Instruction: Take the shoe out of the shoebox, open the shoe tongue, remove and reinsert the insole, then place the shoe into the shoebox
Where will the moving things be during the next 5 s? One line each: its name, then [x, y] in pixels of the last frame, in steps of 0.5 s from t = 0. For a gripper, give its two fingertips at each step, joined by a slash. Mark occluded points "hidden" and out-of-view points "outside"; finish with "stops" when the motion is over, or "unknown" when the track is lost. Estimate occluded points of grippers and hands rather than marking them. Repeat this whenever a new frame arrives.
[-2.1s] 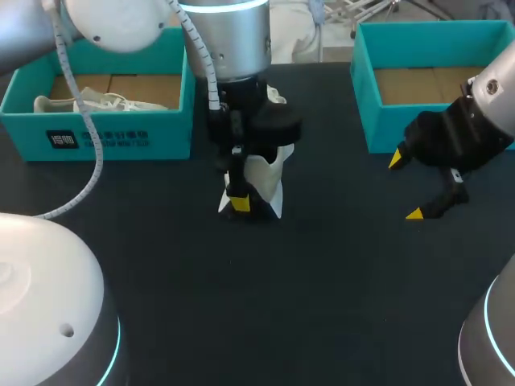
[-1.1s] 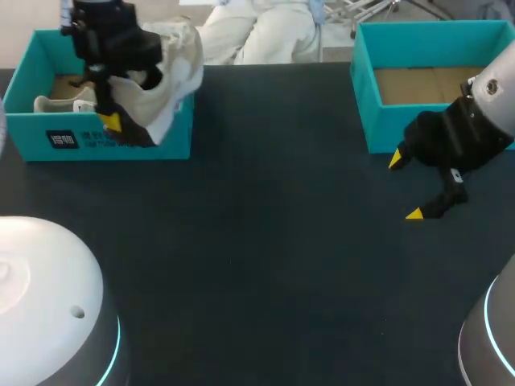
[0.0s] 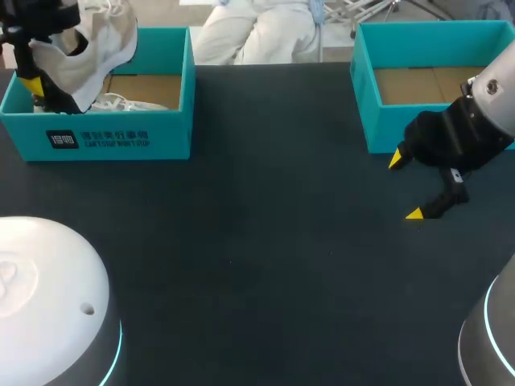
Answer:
beige sneaker: [84, 51] [62, 37] [41, 22] [25, 9] [27, 5] [36, 7] [49, 11] [64, 31] [75, 35] [87, 46] [98, 60]
robot's left gripper: [47, 94]/[40, 98] outside outside [4, 36]/outside [6, 31]/[0, 34] outside outside outside [13, 31]/[6, 29] [28, 46]/[21, 44] [40, 61]/[33, 59]

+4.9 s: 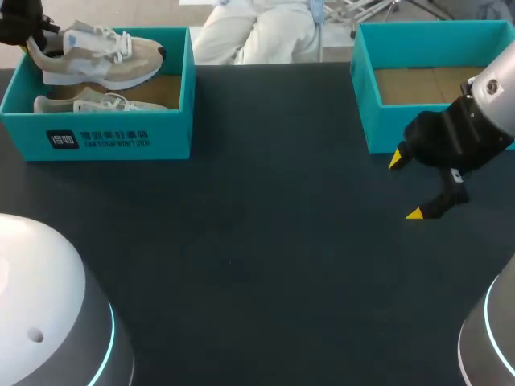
beige sneaker: [97, 58] [105, 67] [112, 74] [113, 80] stops
robot's left gripper: [38, 58]/[31, 56] [49, 70]/[42, 68] [56, 80]/[49, 78] [67, 83]/[49, 79] [75, 67]/[42, 62] [60, 52]/[25, 48] [58, 54]/[23, 50] [58, 55]/[23, 51] [52, 62]/[17, 56] [34, 85]/outside [33, 97]/outside

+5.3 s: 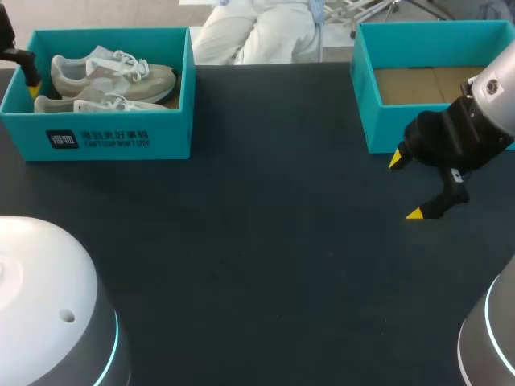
white sneaker with black N logo: [102, 117] [102, 117] [102, 117] [102, 117] [101, 111] [86, 89] [71, 66] [66, 53] [82, 70] [121, 104] [172, 140]
robot's left gripper: [34, 98]/outside [44, 105]/[16, 100] [48, 112]/[25, 109] [56, 121]/[36, 118] [43, 123]/[36, 121] [25, 97]/[21, 96] outside outside outside [42, 108]/[37, 105] [99, 138]/[94, 136]

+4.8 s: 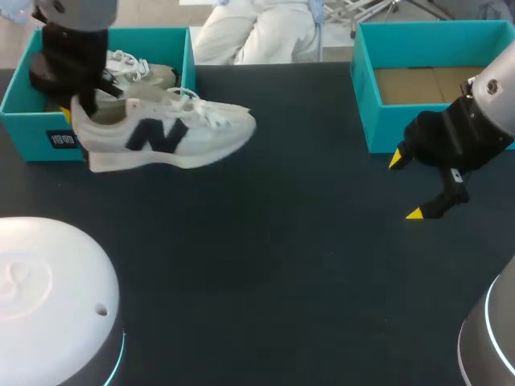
white sneaker with black N logo: [161, 133] [189, 151] [213, 172] [231, 200] [246, 225] [249, 242] [250, 249] stops
robot's left gripper: [80, 128]/[75, 126] [119, 155]/[114, 153] [122, 155]/[117, 152] [154, 194]/[149, 192] [166, 222]/[161, 220] [174, 236]/[169, 234] [176, 246]/[171, 244] [198, 246]/[166, 234] [184, 225]/[136, 225] [164, 221]/[118, 237] [128, 205]/[88, 236]

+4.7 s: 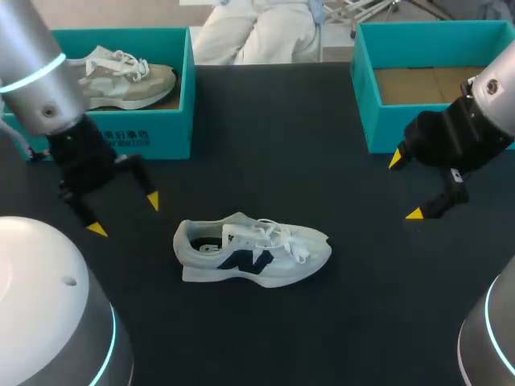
robot's left gripper: [153, 212]/[109, 235] [112, 204]/[75, 239] [102, 197]/[78, 239] [102, 214]/[91, 251] [104, 227]/[99, 264] [105, 228]/[101, 265] [118, 229]/[114, 267] [156, 232]/[153, 270] [172, 231]/[170, 268] [186, 232]/[184, 269] [203, 233]/[202, 270]

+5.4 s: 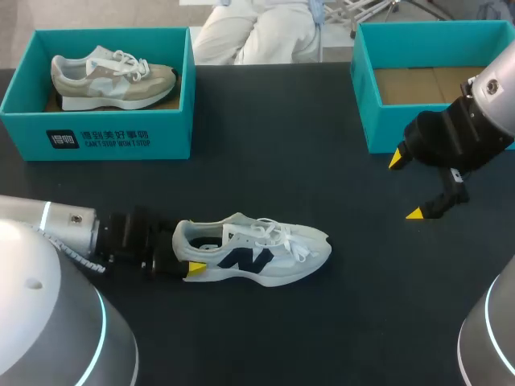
robot's right gripper: [410, 219]/[394, 175] [410, 219]/[394, 175] [410, 219]/[394, 175] [410, 219]/[394, 175] [409, 219]/[394, 174] [357, 214]/[361, 173] [350, 214]/[356, 173] [351, 214]/[356, 173] [351, 214]/[356, 173] [337, 214]/[352, 176] [302, 211]/[325, 175]

